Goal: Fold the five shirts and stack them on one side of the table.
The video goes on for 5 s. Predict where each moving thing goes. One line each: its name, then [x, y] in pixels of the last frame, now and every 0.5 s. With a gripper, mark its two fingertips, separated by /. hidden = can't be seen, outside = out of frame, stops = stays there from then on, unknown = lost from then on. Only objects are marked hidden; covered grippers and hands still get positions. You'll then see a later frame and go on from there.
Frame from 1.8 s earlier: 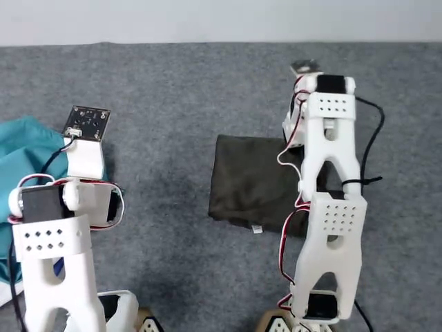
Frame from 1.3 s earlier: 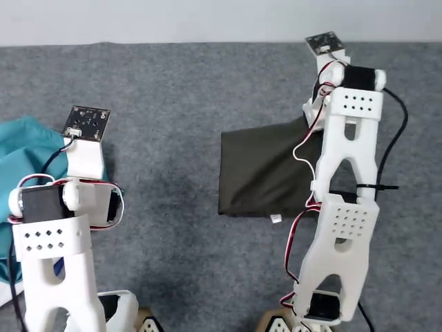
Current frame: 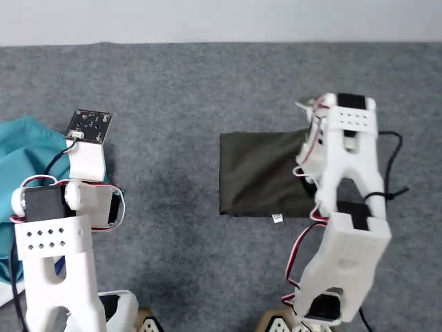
folded dark olive shirt: [274, 174] [274, 174] [274, 174] [274, 174] [276, 175] [276, 175] [275, 175] [276, 175] [289, 170] [302, 164] [313, 160]
right gripper: [311, 192]/[328, 172] [312, 193]/[332, 175] [322, 203]/[340, 186] [323, 194]/[340, 176] [318, 207]/[334, 194] [320, 171]/[343, 156] [304, 160]/[323, 154] [306, 169]/[316, 166] [319, 160]/[328, 156] [331, 152]/[339, 145] [338, 142]/[347, 136]

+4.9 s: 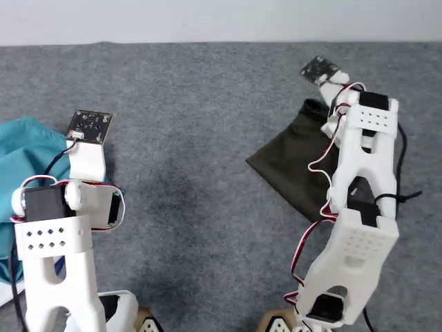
right gripper: [341, 145]/[349, 137] [327, 134]/[340, 132] [313, 123]/[331, 127] [298, 112]/[323, 122] [301, 111]/[324, 116] [304, 111]/[325, 111] [311, 124]/[334, 129] [319, 137]/[343, 146] [319, 149]/[343, 160] [316, 156]/[336, 165] [318, 160]/[331, 166]

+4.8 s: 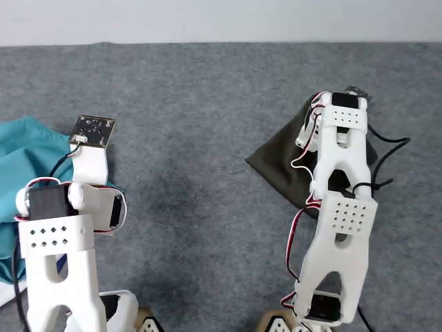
folded dark olive shirt: [312, 158] [316, 157] [345, 169] [405, 190] [420, 192] stops
teal printed T-shirt: [47, 187] [47, 187] [47, 187] [47, 187] [47, 187] [47, 187] [47, 187] [47, 187] [47, 187] [62, 169] [86, 139]
left gripper: [90, 196]/[100, 197] [90, 196]/[100, 197] [90, 196]/[100, 197] [90, 196]/[100, 197] [90, 196]/[100, 197] [85, 191]/[96, 193] [80, 187]/[92, 188] [39, 190]/[62, 188] [18, 199]/[40, 196] [35, 166]/[50, 165] [59, 106]/[69, 106]
right gripper: [314, 158]/[331, 165] [328, 163]/[337, 167] [363, 169]/[372, 175] [422, 187]/[429, 193] [434, 193]/[441, 199] [424, 183]/[436, 188] [414, 173]/[431, 177] [382, 199]/[403, 193] [360, 226]/[383, 216] [358, 233]/[381, 226] [358, 236]/[380, 233]

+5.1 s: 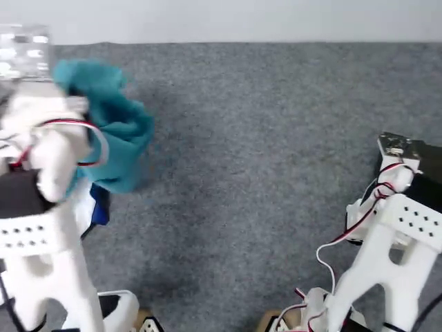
teal printed T-shirt: [91, 133] [149, 165] [195, 190] [195, 190] [195, 190] [195, 190] [194, 188] [193, 185] [212, 181] [231, 176] [233, 176]
left gripper: [64, 93]/[73, 94] [109, 127]/[127, 133] [135, 157]/[159, 165] [88, 168]/[106, 173] [40, 179]/[53, 181] [1, 188]/[11, 187] [1, 188]/[11, 187] [1, 188]/[11, 187] [25, 171]/[36, 171] [48, 154]/[61, 156] [159, 194]/[171, 206]
right gripper: [358, 237]/[380, 234] [358, 237]/[380, 234] [349, 238]/[370, 235] [305, 247]/[321, 236] [261, 256]/[272, 238] [226, 262]/[234, 240] [231, 257]/[238, 243] [233, 234]/[239, 228] [300, 180]/[308, 176] [367, 126]/[377, 124] [373, 129]/[382, 127]

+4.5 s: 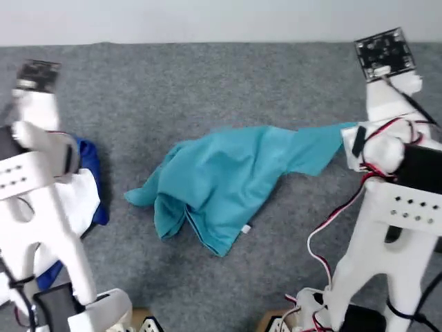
teal printed T-shirt: [231, 176] [233, 176] [233, 177] [233, 174] [233, 172] [235, 159] [239, 138] [241, 152] [245, 193] [250, 206] [248, 192]
left gripper: [48, 154]/[61, 156] [159, 194]/[171, 206] [209, 235]/[224, 255] [211, 218]/[222, 232] [212, 201]/[220, 210] [158, 158]/[166, 166] [67, 99]/[78, 108] [14, 100]/[28, 113] [31, 134]/[44, 147] [87, 146]/[97, 157] [116, 124]/[125, 133]
right gripper: [367, 126]/[377, 124] [373, 129]/[382, 127] [371, 134]/[381, 132] [371, 134]/[381, 132] [371, 134]/[381, 132] [391, 107]/[399, 103] [425, 63]/[429, 55] outside [436, 135]/[441, 121] [415, 96]/[422, 87] [383, 58]/[391, 51]

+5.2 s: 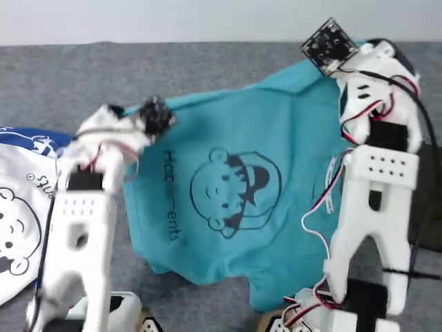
teal printed T-shirt: [246, 185] [239, 149] [241, 143] [243, 156] [245, 173] [246, 179] [246, 184] [245, 186] stops
left gripper: [118, 109]/[126, 116] [130, 63]/[137, 71] [133, 70]/[140, 77] [134, 96]/[140, 103] [134, 131]/[140, 137] [136, 157]/[142, 163] [139, 169]/[145, 175] [139, 171]/[146, 176] [135, 181]/[142, 187] [132, 174]/[142, 185] [135, 180]/[147, 194]
right gripper: [372, 49]/[379, 42] [338, 26]/[346, 17] [336, 18]/[344, 10] [338, 50]/[345, 43] [341, 103]/[348, 97] [340, 160]/[346, 154] [330, 219]/[335, 212] [324, 248]/[330, 240] [324, 256]/[332, 246] [324, 231]/[340, 219] [311, 189]/[333, 179]

